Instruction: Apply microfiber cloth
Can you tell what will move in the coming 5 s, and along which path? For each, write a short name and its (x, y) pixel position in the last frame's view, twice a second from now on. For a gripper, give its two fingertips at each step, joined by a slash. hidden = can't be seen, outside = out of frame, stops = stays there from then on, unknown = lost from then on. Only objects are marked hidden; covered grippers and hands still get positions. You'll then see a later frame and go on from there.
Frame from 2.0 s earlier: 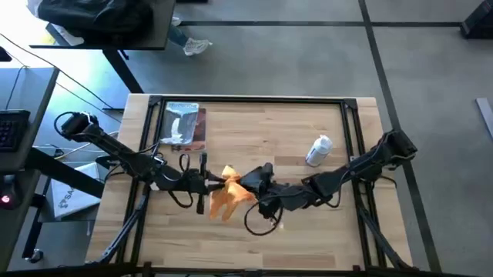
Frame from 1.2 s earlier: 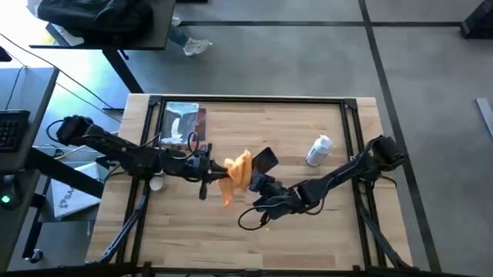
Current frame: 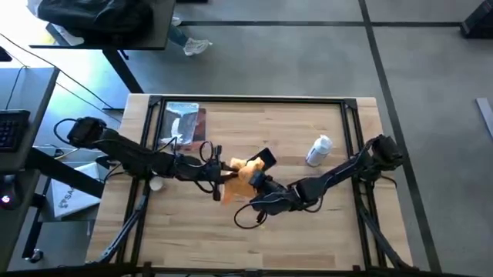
orange microfiber cloth: (240, 178) (237, 172) (229, 172) (234, 171) (239, 173) (241, 175) (239, 176) (236, 177) (233, 177) (233, 176) (237, 184)
left gripper: (239, 172)/(239, 175) (231, 165)/(231, 168) (223, 167)/(223, 170) (230, 170)/(230, 173) (238, 173)/(238, 176) (241, 178)/(241, 181) (239, 179)/(239, 182) (235, 178)/(235, 181) (232, 177)/(231, 180) (232, 176)/(231, 179) (230, 172)/(229, 180)

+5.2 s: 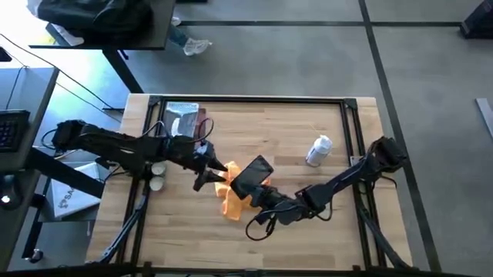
orange microfiber cloth: (239, 189) (240, 189) (240, 189) (240, 189) (240, 189) (240, 189) (240, 189) (240, 190) (241, 193) (240, 158) (236, 168)
black smartphone: (251, 177) (245, 184) (242, 184) (241, 185) (240, 185) (239, 175) (241, 148) (237, 147) (236, 152) (238, 153) (242, 155)
left gripper: (229, 170)/(226, 181) (233, 186)/(228, 196) (238, 193)/(232, 202) (237, 195)/(233, 201) (236, 196)/(234, 200) (236, 186)/(233, 190) (237, 160)/(236, 163) (234, 160)/(233, 163) (232, 165)/(230, 168) (234, 165)/(233, 168) (239, 168)/(237, 171)
right gripper: (243, 185)/(241, 188) (238, 193)/(237, 196) (237, 193)/(235, 196) (237, 192)/(235, 197) (237, 192)/(234, 198) (241, 195)/(238, 204) (239, 198)/(242, 209) (233, 189)/(235, 200) (236, 195)/(237, 199) (242, 159)/(242, 162) (233, 166)/(233, 169)

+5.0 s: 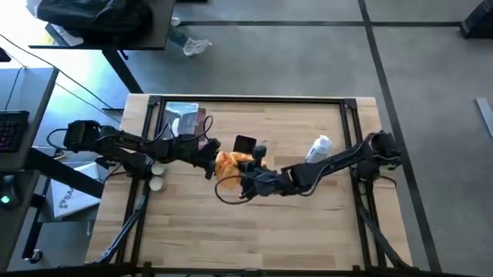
orange microfiber cloth: (236, 168) (236, 179) (233, 179) (230, 179) (245, 154) (246, 140) (236, 149) (236, 159) stops
black smartphone: (242, 155) (241, 160) (239, 162) (236, 163) (237, 164) (238, 164) (238, 163) (237, 166) (234, 171) stops
left gripper: (239, 168)/(237, 171) (239, 172)/(237, 175) (238, 174)/(236, 177) (236, 176)/(235, 179) (239, 178)/(238, 181) (240, 178)/(240, 181) (240, 178)/(239, 181) (238, 181)/(237, 184) (234, 186)/(234, 189) stops
right gripper: (233, 166)/(233, 169) (243, 174)/(241, 177) (240, 172)/(239, 175) (237, 171)/(236, 174) (252, 149)/(250, 151) (249, 142)/(247, 144) (234, 158)/(232, 162) (232, 169)/(231, 173) (226, 165)/(226, 168) (227, 165)/(227, 168) (229, 168)/(229, 171)

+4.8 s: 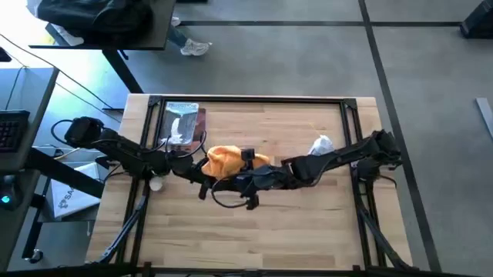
orange microfiber cloth: (232, 162) (236, 152) (240, 142) (243, 135) (247, 143) (251, 151) stops
black smartphone: (232, 171) (233, 173) (234, 175) (233, 176) (229, 172) (225, 168) (216, 183) (210, 183) (212, 181) (213, 177) (213, 175)
left gripper: (232, 185)/(231, 189) (232, 187)/(232, 190) (233, 189)/(232, 192) (233, 189)/(232, 193) (230, 187)/(228, 190) (226, 184)/(225, 187) (216, 198)/(214, 201) (206, 196)/(204, 199) (208, 194)/(206, 196) (209, 191)/(208, 193) (211, 189)/(210, 191)
right gripper: (229, 174)/(228, 177) (230, 159)/(230, 162) (232, 145)/(232, 148) (235, 135)/(235, 139) (244, 144)/(245, 150) (253, 152)/(255, 162) (242, 157)/(243, 168) (237, 159)/(238, 170) (245, 142)/(245, 152) (244, 140)/(246, 148) (245, 144)/(245, 147)

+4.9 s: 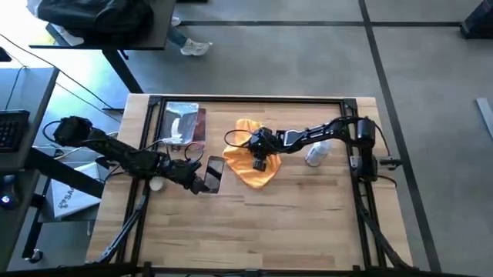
orange microfiber cloth: (251, 153) (252, 157) (239, 176) (235, 172) (238, 173) (243, 175) (247, 175) (243, 174) (242, 178) (235, 183) (232, 150)
black smartphone: (213, 175) (216, 175) (220, 172) (223, 178) (224, 183) stops
left gripper: (210, 189)/(209, 191) (215, 189)/(213, 192) (220, 187)/(218, 190) (224, 193)/(222, 196) (225, 198)/(224, 201) stops
right gripper: (243, 143)/(244, 146) (250, 148)/(250, 151) (231, 168)/(231, 172) (224, 160)/(224, 163) (225, 160)/(225, 163) (231, 165)/(231, 168) (236, 170)/(235, 173) (234, 174)/(233, 177) (232, 178)/(232, 182) (221, 174)/(221, 177) (231, 154)/(230, 157)

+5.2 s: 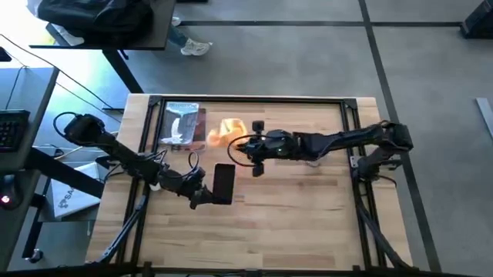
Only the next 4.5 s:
orange microfiber cloth: (230, 136) (224, 155) (222, 165) (229, 156) (229, 151) (223, 156) (226, 154) (228, 148) (231, 149) (231, 159)
black smartphone: (223, 184) (224, 182) (224, 183) (223, 183) (224, 177) (223, 168) (220, 158) (215, 147) (210, 139) (209, 140)
left gripper: (223, 199)/(222, 202) (224, 197)/(223, 200) (224, 197)/(223, 200) (224, 197)/(222, 200) (226, 191)/(225, 195) (228, 182)/(227, 185) (225, 174)/(225, 177) (222, 164)/(222, 167) (219, 157)/(220, 160) (219, 157)/(220, 160)
right gripper: (235, 145)/(234, 148) (227, 164)/(227, 167) (223, 166)/(223, 169) (228, 147)/(228, 150) (232, 152)/(232, 155) (225, 171)/(224, 174) (226, 168)/(225, 171) (228, 164)/(226, 166) stops

